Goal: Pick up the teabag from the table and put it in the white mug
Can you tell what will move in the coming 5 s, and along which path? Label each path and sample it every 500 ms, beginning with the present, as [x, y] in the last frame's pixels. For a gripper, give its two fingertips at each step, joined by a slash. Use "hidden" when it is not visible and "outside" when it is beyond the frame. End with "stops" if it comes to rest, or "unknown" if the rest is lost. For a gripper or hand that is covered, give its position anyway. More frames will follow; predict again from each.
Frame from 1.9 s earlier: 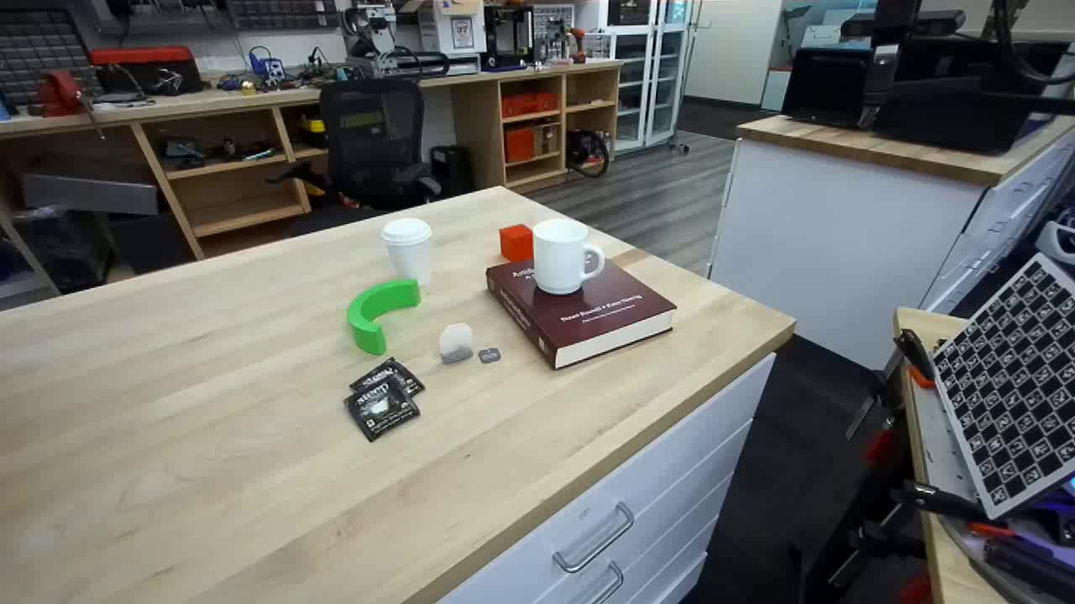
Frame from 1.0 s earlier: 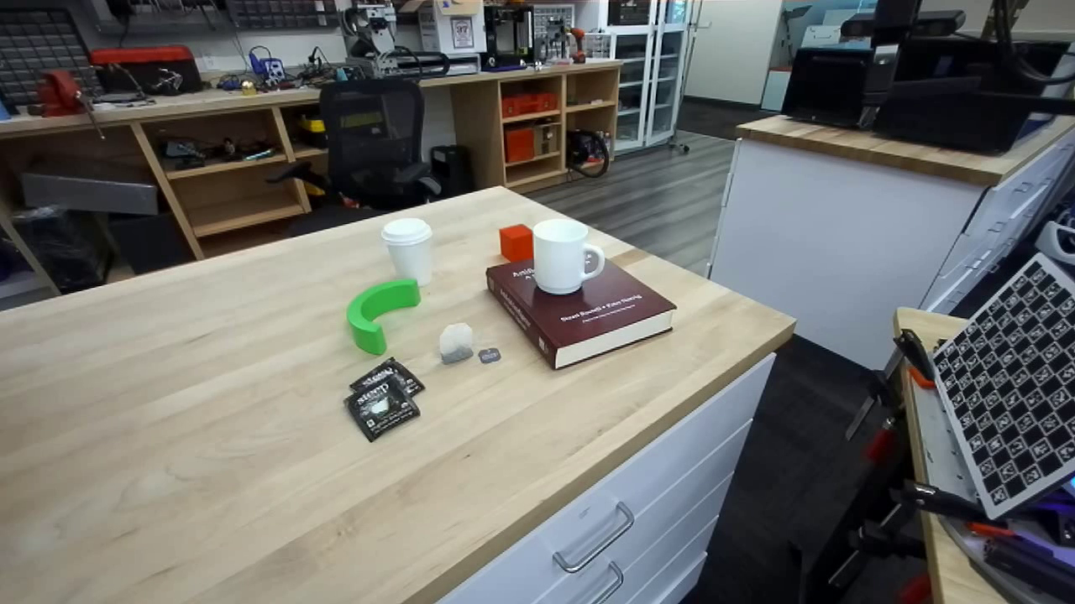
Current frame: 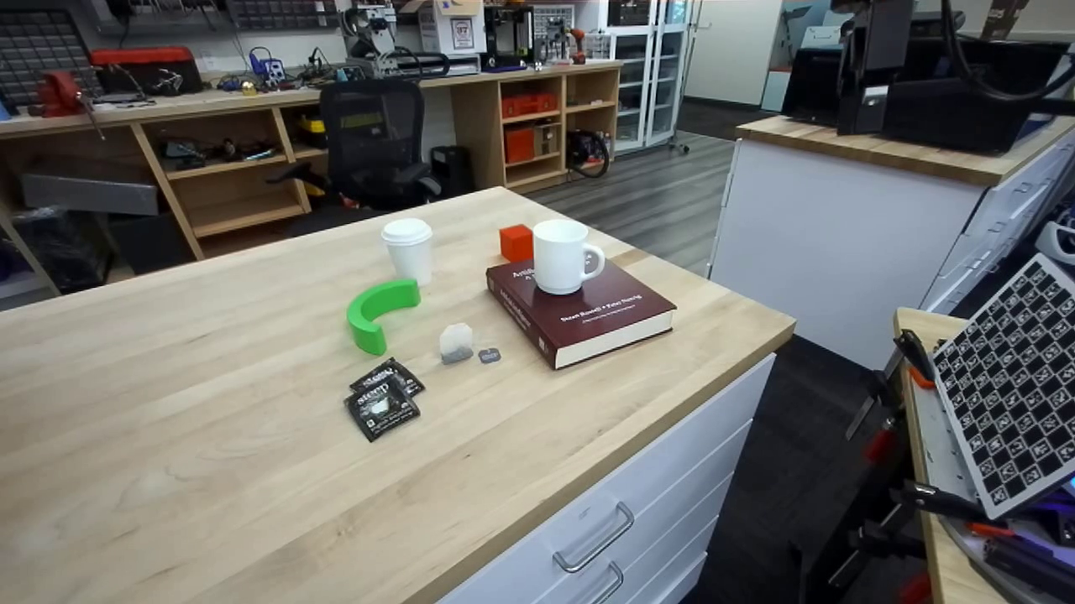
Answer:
gripper: [847, 132]/[862, 131] [798, 194]/[825, 205] [742, 208]/[778, 218] [706, 212]/[745, 219] [674, 247]/[715, 260] [657, 262]/[714, 277] [655, 265]/[715, 280] [657, 267]/[717, 282] [595, 287]/[641, 309] [518, 302]/[556, 327] [484, 300]/[523, 326]

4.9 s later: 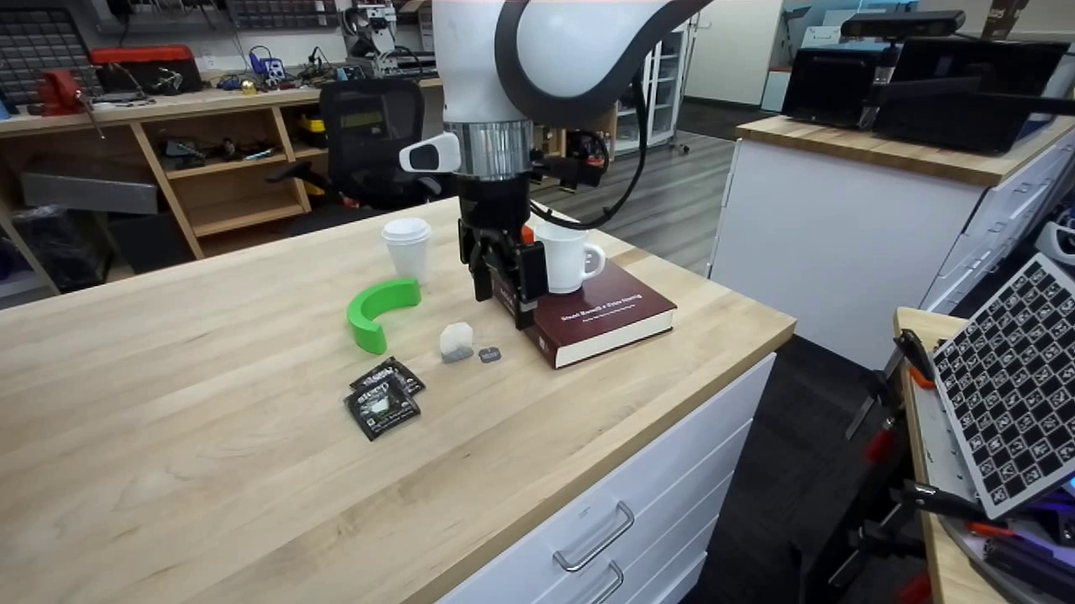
white teabag with tag: [457, 344] [457, 344] [457, 344] [457, 344] [457, 344] [455, 344] [446, 330] [431, 303] [417, 277] [424, 236] [440, 189]
gripper: [487, 300]/[524, 326] [471, 300]/[513, 328] [448, 310]/[488, 340] [440, 304]/[480, 335] [437, 327]/[481, 356] [440, 336]/[476, 360] [447, 340]/[462, 351] [451, 340]/[452, 341] [417, 292]/[418, 292] [413, 218]/[413, 219] [435, 185]/[435, 186]

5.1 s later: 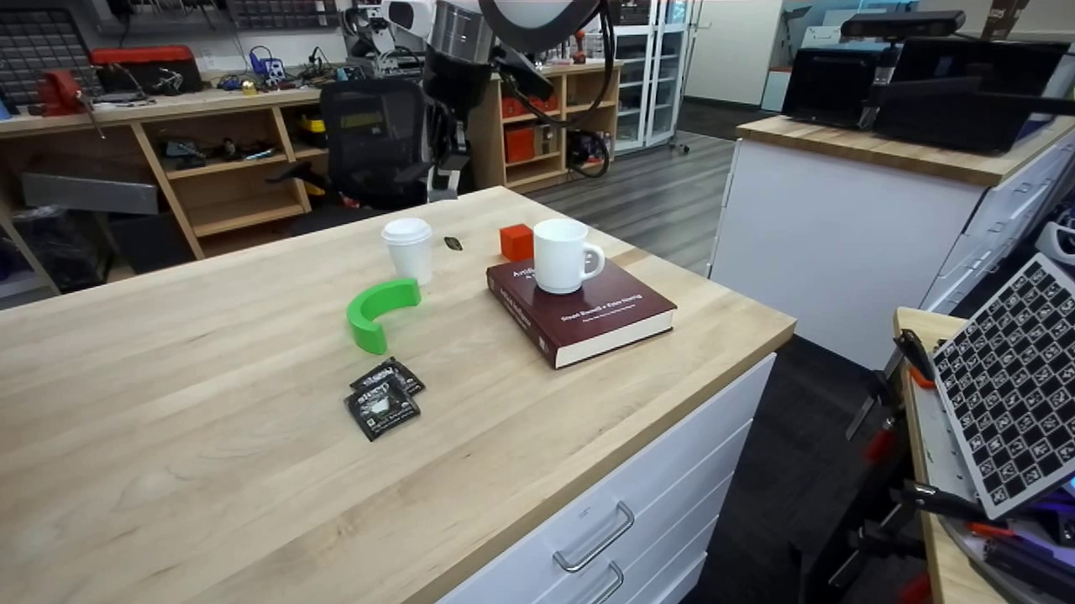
white teabag with tag: [442, 183] [454, 174] [467, 166] [508, 179] [554, 195] [590, 206] [582, 201] [572, 213] [563, 224] [558, 230] [558, 231]
gripper: [439, 186]/[439, 187] [448, 190]/[448, 191] [459, 169]/[459, 170] [519, 151]/[519, 152] [574, 193]/[574, 194] [587, 210]/[587, 211] [577, 199]/[577, 200] [572, 203]/[572, 204] [559, 212]/[559, 213] [555, 200]/[556, 217] [555, 199]/[556, 217]

